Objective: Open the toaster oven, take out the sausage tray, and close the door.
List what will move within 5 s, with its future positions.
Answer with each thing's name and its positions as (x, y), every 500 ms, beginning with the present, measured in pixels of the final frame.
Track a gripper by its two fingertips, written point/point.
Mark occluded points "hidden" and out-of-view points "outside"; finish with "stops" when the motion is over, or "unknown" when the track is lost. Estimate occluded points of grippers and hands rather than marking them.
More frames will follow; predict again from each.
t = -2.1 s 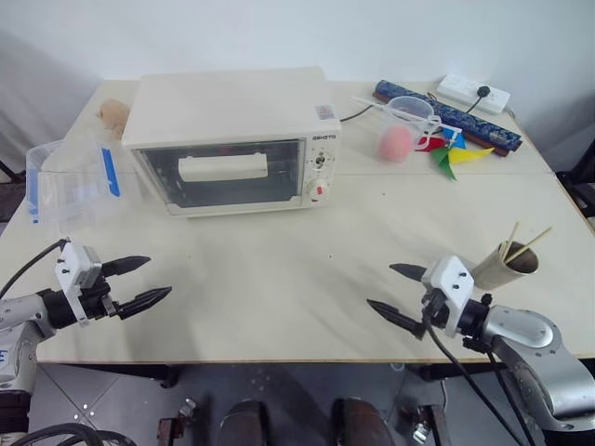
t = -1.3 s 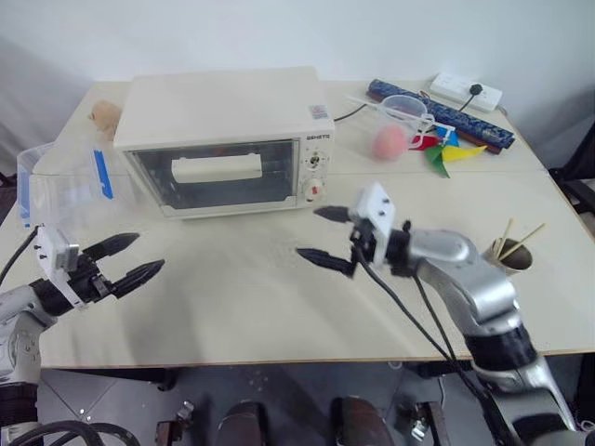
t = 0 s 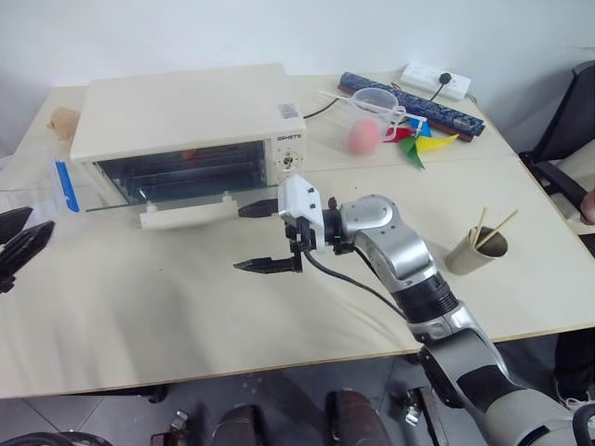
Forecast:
glass toaster oven door with white handle: (181, 205) (184, 216) (198, 230) (214, 243) (220, 252) (209, 257) (210, 256) (207, 257) stops
ridged metal baking tray: (192, 151) (194, 154) (202, 153) (212, 151) (213, 151) (198, 154) (199, 153) (195, 154) (189, 155) (189, 159) (192, 160)
red sausage: (196, 147) (198, 150) (206, 148) (215, 146) (216, 146) (201, 148) (202, 148) (198, 148) (193, 151) (193, 156) (196, 159)
left gripper: (33, 208)/(55, 221) (79, 193)/(86, 196) (147, 213)/(153, 218) (164, 240)/(167, 243) (167, 244)/(174, 251) (134, 231)/(154, 250) (102, 231)/(129, 249) (103, 219)/(131, 236) (114, 208)/(142, 224) (120, 204)/(147, 221) (119, 201)/(147, 219)
right gripper: (237, 213)/(232, 266) (233, 230)/(230, 282) (252, 234)/(244, 283) (278, 214)/(264, 262) (267, 194)/(254, 236) (225, 186)/(223, 204) (211, 171)/(208, 187) (208, 169)/(206, 184) (204, 171)/(203, 180) (204, 179)/(204, 186) (209, 180)/(209, 188)

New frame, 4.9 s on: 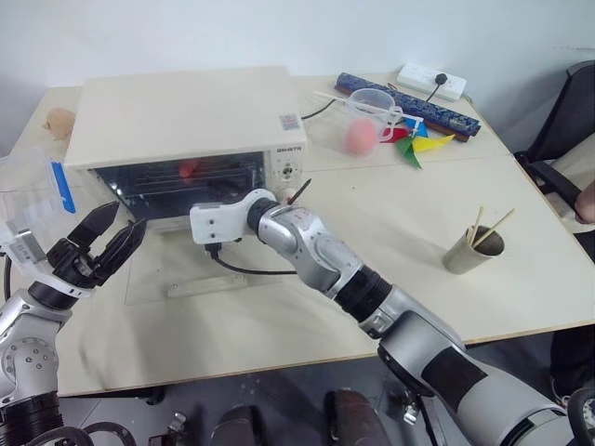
glass toaster oven door with white handle: (205, 260) (205, 259) (205, 258) (207, 258) (214, 255) (217, 254) stops
ridged metal baking tray: (192, 161) (192, 159) (193, 163) (195, 170) (203, 178) (206, 192) (210, 206) (221, 217) (214, 231) (223, 244) (223, 256)
red sausage: (196, 159) (196, 158) (198, 161) (201, 167) (210, 175) (215, 187) (219, 200) (226, 208) (221, 218) (230, 232) (248, 244)
left gripper: (119, 201)/(147, 218) (120, 202)/(148, 220) (116, 194)/(143, 211) (106, 171)/(131, 189) (107, 166)/(131, 185) (109, 172)/(132, 191) (121, 194)/(137, 210) (155, 232)/(153, 242) (172, 232)/(170, 242) (185, 247)/(183, 255) (184, 253)/(182, 259)
right gripper: (207, 182)/(207, 189) (215, 173)/(215, 185) (220, 177)/(221, 188) (223, 184)/(223, 194) (231, 196)/(233, 206) (237, 211)/(242, 222) (244, 224)/(250, 235) (256, 232)/(263, 243) (255, 241)/(264, 251) (262, 251)/(271, 260) (262, 256)/(273, 274)

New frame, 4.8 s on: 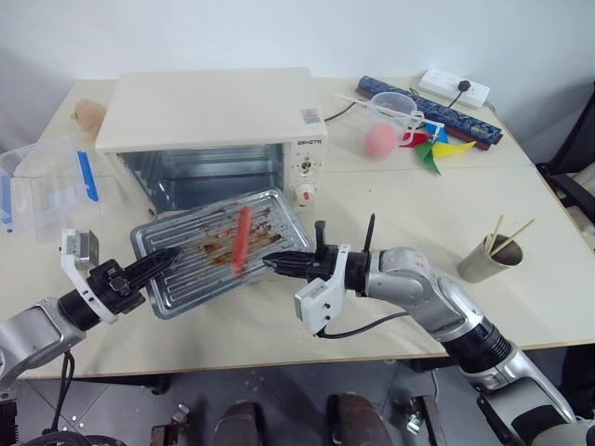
glass toaster oven door with white handle: (218, 252) (221, 251) (222, 251) (226, 249) (231, 247) (229, 248) (227, 242) (222, 200) (218, 179) (219, 179) (223, 179)
ridged metal baking tray: (220, 252) (227, 263) (235, 280) (211, 270) (161, 271) (98, 281) (46, 299) (69, 315) (137, 311) (194, 303) (236, 292)
red sausage: (242, 240) (257, 251) (270, 269) (263, 247) (212, 231) (137, 235) (73, 249) (107, 270) (188, 274) (249, 279) (291, 283)
left gripper: (180, 248)/(178, 255) (189, 260)/(187, 267) (199, 276)/(196, 282) (178, 274)/(176, 282) (132, 289)/(134, 298) (65, 310)/(69, 318) (9, 337)/(14, 345) (39, 348)/(42, 356) (107, 327)/(108, 335) (163, 304)/(160, 312) (204, 282)/(199, 289)
right gripper: (262, 258)/(271, 268) (262, 252)/(274, 282) (270, 246)/(280, 300) (324, 242)/(328, 283) (324, 268)/(324, 270) (302, 271)/(302, 273) (283, 264)/(284, 266) (276, 206)/(279, 211) (291, 198)/(292, 204) (327, 218)/(324, 233) (367, 232)/(363, 262)

